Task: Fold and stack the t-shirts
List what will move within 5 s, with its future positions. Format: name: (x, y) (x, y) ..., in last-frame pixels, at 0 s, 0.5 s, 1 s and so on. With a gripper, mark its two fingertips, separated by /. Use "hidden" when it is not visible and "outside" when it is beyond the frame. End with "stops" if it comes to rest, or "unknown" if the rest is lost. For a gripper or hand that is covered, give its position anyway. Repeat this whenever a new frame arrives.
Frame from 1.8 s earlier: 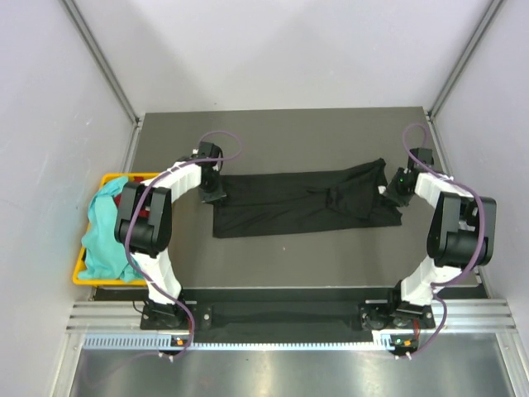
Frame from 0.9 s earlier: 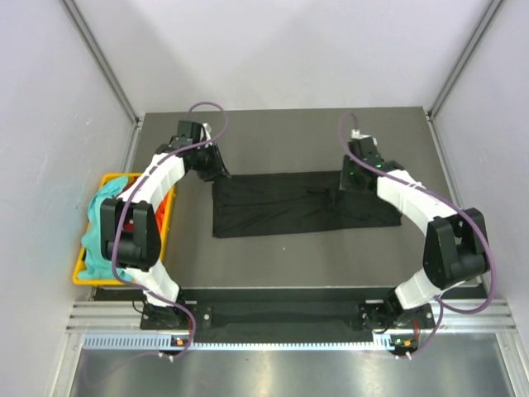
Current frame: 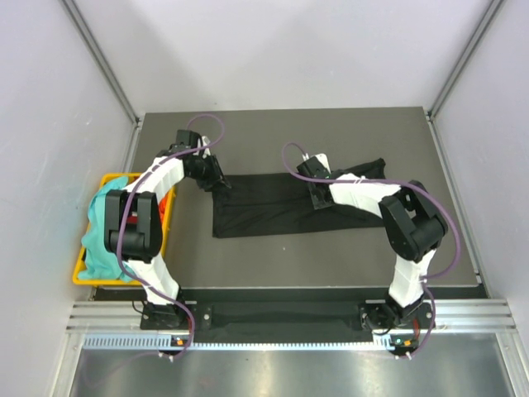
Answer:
robot's left gripper: (225, 189)/(229, 186) (224, 189)/(228, 186) (224, 189)/(228, 186) (224, 194)/(228, 192) (219, 198)/(223, 196) (217, 196)/(217, 196) (210, 194)/(210, 194) (235, 184)/(239, 183) (274, 182)/(279, 181) (294, 193)/(300, 192) (298, 191)/(305, 192)
robot's right gripper: (323, 203)/(328, 202) (326, 202)/(329, 202) (328, 202)/(328, 202) (326, 207)/(326, 207) (326, 211)/(326, 211) (329, 214)/(329, 214) (330, 213)/(330, 213) (336, 202)/(344, 202) (369, 180)/(376, 184) (376, 184)/(384, 188) (374, 183)/(381, 188)

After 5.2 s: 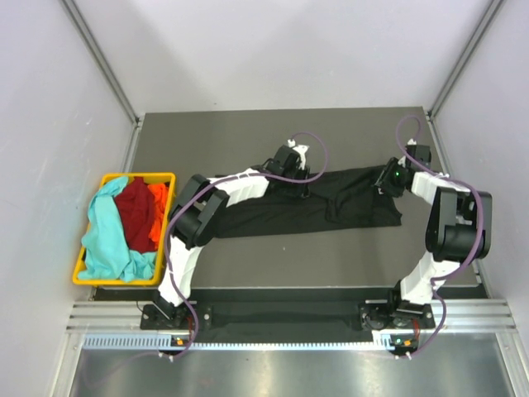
robot's left gripper: (301, 193)/(308, 194) (305, 194)/(306, 194) (305, 197)/(305, 197) (303, 198)/(303, 198) (302, 198)/(302, 198) (300, 198)/(300, 198) (300, 198)/(300, 198) (296, 198)/(296, 198) (290, 199)/(295, 201) (262, 186)/(267, 187) (220, 198)/(226, 197)
robot's right gripper: (374, 185)/(381, 189) (374, 185)/(380, 189) (373, 184)/(378, 187) (371, 182)/(376, 185) (375, 186)/(375, 186) (378, 185)/(378, 185) (380, 189)/(380, 189) (380, 190)/(380, 190) (380, 189)/(383, 191) (383, 186)/(386, 188) (377, 203)/(380, 205)

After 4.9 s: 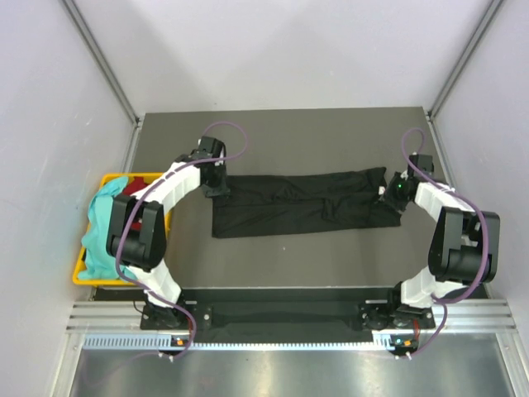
robot's left gripper: (220, 197)/(226, 196) (221, 203)/(223, 203) (218, 196)/(224, 195) (220, 212)/(226, 212) (222, 212)/(222, 212) (220, 211)/(220, 211) (217, 211)/(217, 211) (213, 210)/(215, 210) (219, 212)/(226, 212) (215, 237)/(225, 235) (212, 236)/(220, 234)
robot's right gripper: (377, 202)/(380, 204) (377, 205)/(380, 207) (378, 207)/(380, 208) (378, 206)/(381, 208) (385, 189)/(387, 190) (384, 194)/(384, 194) (386, 192)/(386, 192) (387, 192)/(388, 192) (392, 190)/(396, 195) (390, 218)/(396, 223) (391, 215)/(397, 220)

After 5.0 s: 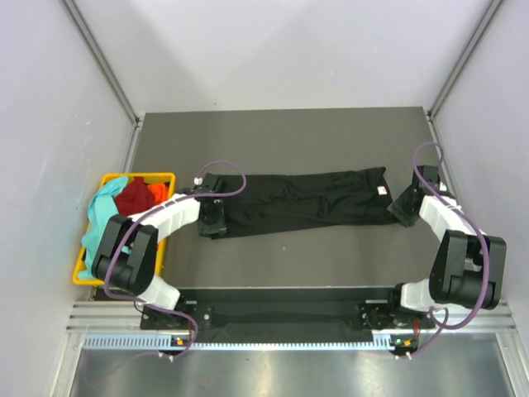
robot's left gripper: (212, 236)/(220, 234) (214, 232)/(214, 232) (211, 230)/(211, 230) (205, 235)/(210, 234) (214, 192)/(221, 191) (207, 190)/(216, 189) (212, 185)/(212, 185) (210, 184)/(210, 184) (208, 181)/(213, 180) (233, 189)/(239, 188) (235, 194)/(240, 193)
robot's right gripper: (391, 215)/(397, 220) (395, 220)/(395, 220) (401, 217)/(401, 217) (396, 226)/(400, 230) (384, 193)/(391, 198) (373, 180)/(381, 184) (375, 177)/(376, 178) (378, 174)/(378, 174) (381, 174)/(387, 178) (372, 193)/(372, 193) (378, 201)/(383, 206)

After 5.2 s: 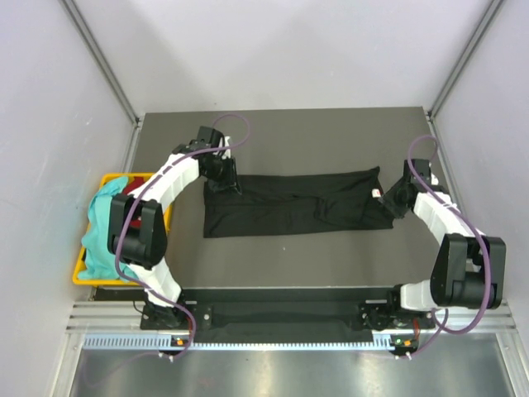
black t-shirt: (296, 203) (296, 203) (300, 203) (314, 196) (322, 187) (324, 184) (324, 184) (320, 193) (315, 205) stops
robot's left gripper: (235, 193)/(240, 192) (235, 194)/(241, 193) (235, 193)/(241, 192) (237, 170)/(243, 168) (240, 189)/(246, 188) (242, 210)/(249, 208) (247, 211)/(251, 210) (247, 235)/(247, 235) (236, 256)/(241, 255) (260, 219)/(265, 219) (297, 241)/(300, 242)
robot's right gripper: (381, 205)/(387, 211) (384, 221)/(390, 230) (396, 218)/(396, 218) (403, 174)/(403, 174) (397, 139)/(397, 139) (396, 138)/(408, 152) (393, 156)/(408, 173) (376, 191)/(391, 206) (370, 179)/(382, 190) (372, 142)/(381, 150) (372, 138)/(374, 141)

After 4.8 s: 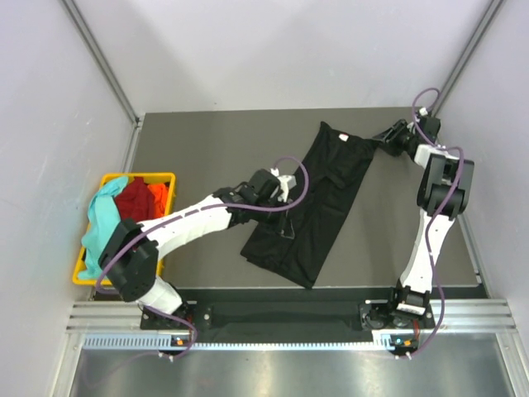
robot's left gripper: (289, 235)/(293, 236) (297, 257)/(301, 259) (291, 265)/(294, 266) (304, 236)/(309, 238) (255, 218)/(263, 218) (252, 248)/(254, 248) (254, 261)/(256, 261) (253, 254)/(264, 254) (258, 255)/(267, 256) (278, 245)/(284, 246) (301, 263)/(309, 264)
robot's right gripper: (371, 139)/(376, 144) (372, 140)/(372, 141) (372, 134)/(372, 134) (377, 128)/(384, 138) (376, 180)/(387, 192) (323, 239)/(327, 241) (316, 272)/(318, 272) (319, 273)/(327, 274) (324, 277)/(330, 279) (317, 268)/(324, 270) (332, 270)/(339, 272)

